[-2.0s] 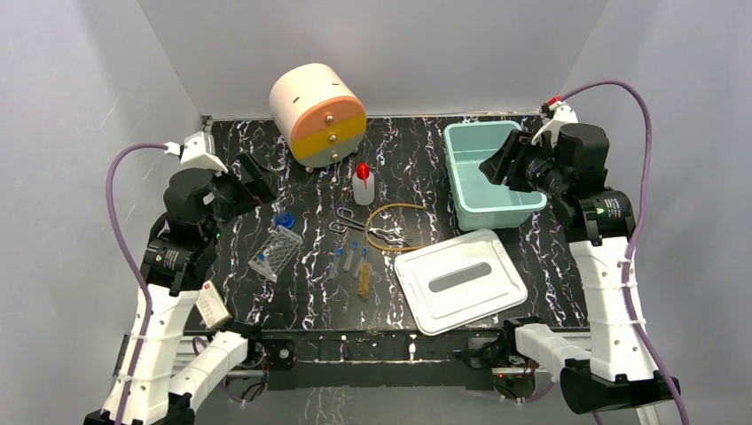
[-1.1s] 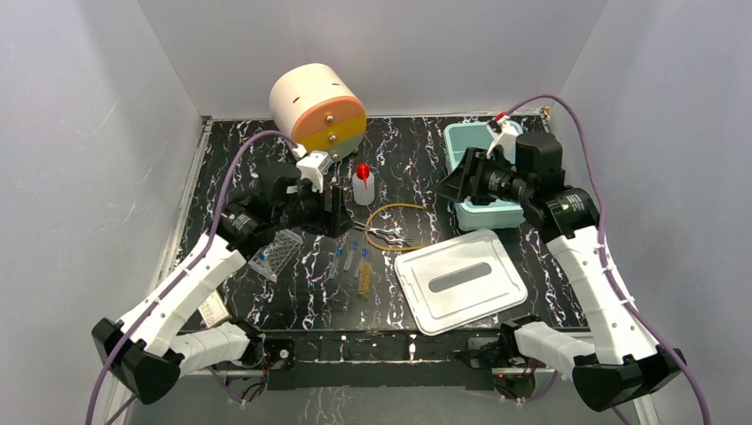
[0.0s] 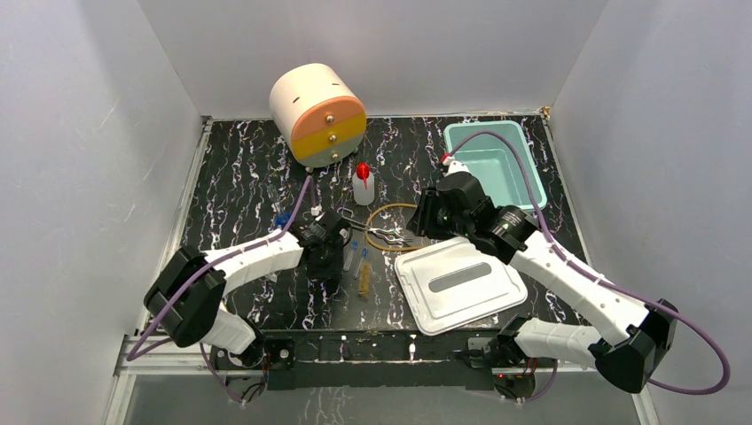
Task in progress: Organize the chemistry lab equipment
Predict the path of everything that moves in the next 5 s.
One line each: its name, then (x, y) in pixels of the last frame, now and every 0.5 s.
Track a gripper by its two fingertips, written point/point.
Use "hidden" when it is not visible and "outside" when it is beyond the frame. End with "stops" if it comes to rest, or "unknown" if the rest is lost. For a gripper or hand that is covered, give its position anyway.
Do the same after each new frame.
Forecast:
blue-capped test tube: hidden hidden hidden (339, 256) (359, 228) (366, 220) (367, 220) (367, 219) (367, 215) hidden hidden
robot's left gripper: (324, 277)/(336, 277) (324, 275)/(331, 276) (327, 272)/(332, 273) (329, 266)/(333, 267) (356, 239)/(359, 240) (365, 236)/(368, 238) (366, 234)/(369, 235) (360, 232)/(372, 236) (312, 176)/(341, 178) (220, 146)/(254, 136) (203, 147)/(242, 135)
robot's right gripper: (408, 225)/(419, 226) (408, 225)/(419, 226) (408, 226)/(419, 227) (404, 227)/(415, 229) (374, 217)/(386, 219) (369, 207)/(383, 208) (369, 209)/(377, 210) (367, 210)/(369, 211) (364, 197)/(367, 196) (313, 229)/(315, 227) (280, 233)/(282, 231)

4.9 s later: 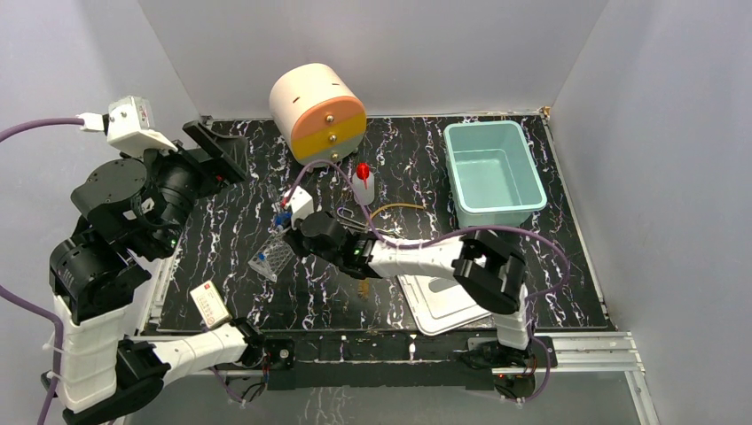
robot's left gripper: (206, 148)/(244, 136) (200, 146)/(241, 133) (197, 147)/(239, 133) (194, 146)/(237, 132) (193, 145)/(237, 131) (193, 144)/(237, 130) (192, 143)/(236, 129) (191, 141)/(235, 126) stops
robot's right gripper: (285, 235)/(288, 233) (268, 237)/(270, 235) (268, 247)/(270, 245) (257, 259)/(259, 256) (263, 260)/(265, 257) (260, 259)/(262, 256) (261, 258)/(263, 255) (262, 259)/(264, 256) (265, 262)/(267, 259) stops

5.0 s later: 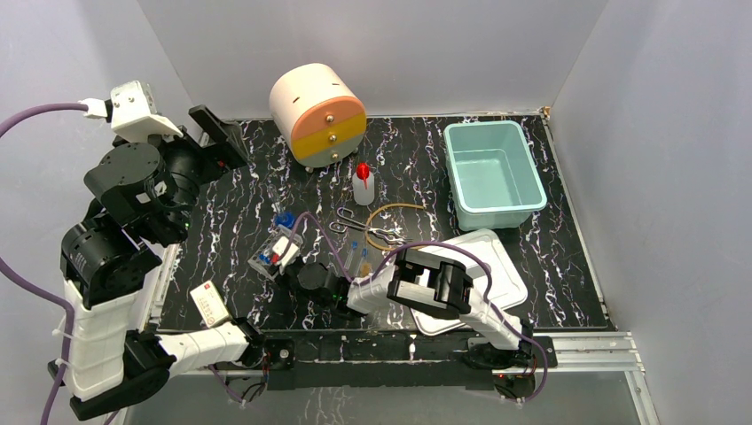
blue-capped test tube: (350, 256) (350, 256) (350, 256) (350, 256) (350, 256) (350, 256) hidden hidden (354, 233) (357, 229) (358, 229)
robot's left gripper: (192, 137)/(237, 123) (193, 138)/(237, 123) (206, 149)/(250, 136) (256, 202)/(291, 196) (321, 248)/(342, 248) (338, 260)/(349, 262) (342, 264)/(349, 265) (343, 265)/(346, 266) (349, 243)/(351, 244) stops
robot's right gripper: (265, 264)/(271, 257) (260, 270)/(273, 255) (281, 266)/(297, 251) (348, 240)/(364, 238) (388, 248)/(400, 249) (395, 253)/(407, 255) (393, 255)/(405, 257) (392, 256)/(405, 258) (383, 239)/(398, 244) (359, 214)/(374, 219) (357, 217)/(365, 220)

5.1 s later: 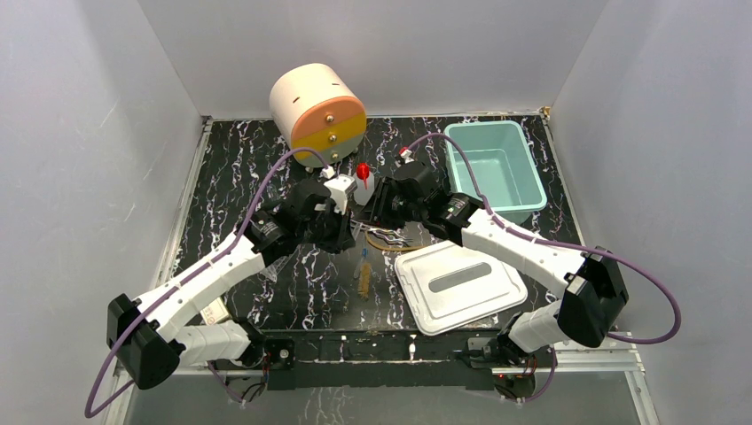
blue-capped test tube: (358, 229) (358, 229) (354, 230) (349, 230) hidden hidden (273, 252) stops
robot's left gripper: (351, 242)/(354, 244) (350, 243)/(352, 245) (330, 229)/(354, 240) (248, 159)/(285, 162) (234, 143)/(272, 140) (225, 143)/(267, 139) (234, 140)/(278, 137) stops
robot's right gripper: (357, 217)/(364, 219) (358, 217)/(363, 219) (359, 214)/(361, 214) (330, 223)/(332, 222) (284, 229)/(285, 227) (266, 243)/(267, 241) (270, 247)/(271, 245) (273, 252)/(272, 250) stops

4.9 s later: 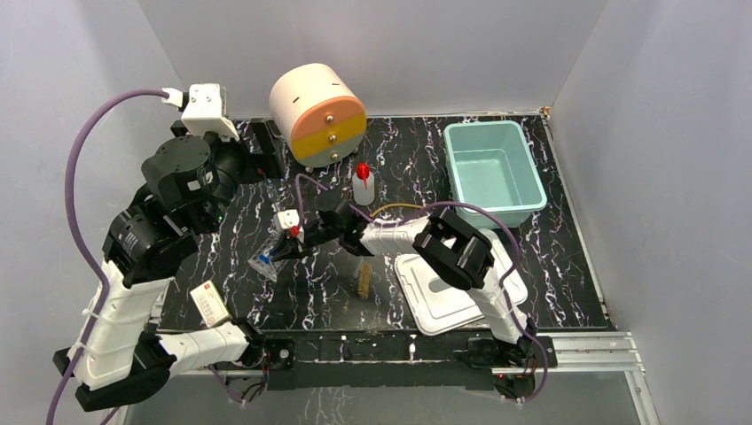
robot's left gripper: (234, 138)/(280, 137) (232, 138)/(279, 137) (229, 138)/(277, 137) (226, 138)/(274, 137) (225, 139)/(272, 137) (224, 139)/(271, 137) (223, 138)/(271, 137) (224, 138)/(272, 137) (224, 138)/(272, 137) (209, 136)/(257, 130) (269, 184)/(313, 185)
robot's right gripper: (270, 257)/(269, 255) (268, 254)/(267, 252) (267, 254)/(267, 252) (267, 255)/(266, 253) (267, 257)/(267, 254) (269, 258)/(268, 255) (270, 260)/(269, 257) (272, 262)/(270, 256) (274, 268)/(268, 249) (291, 265)/(290, 242) (333, 239)/(346, 228)

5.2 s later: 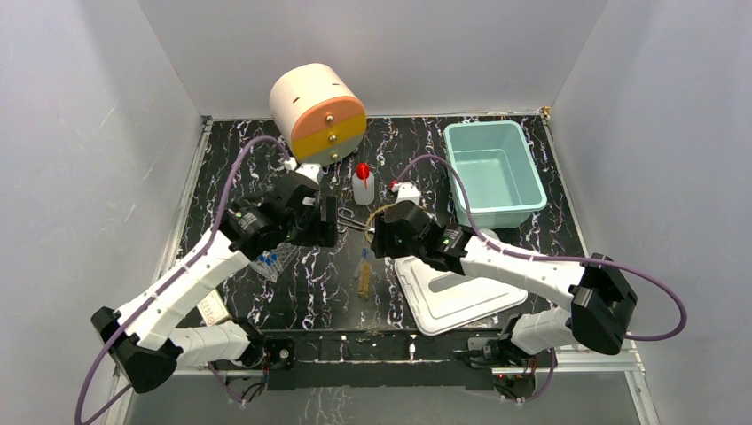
blue-capped test tube: (361, 263) (361, 263) (361, 263) (361, 263) hidden hidden (358, 239) hidden hidden hidden hidden
robot's left gripper: (307, 235)/(336, 237) (339, 269)/(351, 270) (348, 270)/(356, 271) (349, 272)/(358, 274) (353, 273)/(355, 274) (348, 263)/(351, 264) (352, 250)/(355, 251) (354, 252)/(356, 253) (354, 252)/(356, 253) (351, 250)/(359, 254) (328, 211)/(360, 221)
robot's right gripper: (373, 244)/(390, 242) (389, 249)/(401, 250) (390, 251)/(399, 252) (389, 252)/(399, 254) (392, 254)/(401, 255) (384, 250)/(395, 251) (363, 224)/(379, 226) (360, 222)/(372, 225) (359, 228)/(365, 229) (359, 226)/(361, 226) (368, 221)/(369, 221)

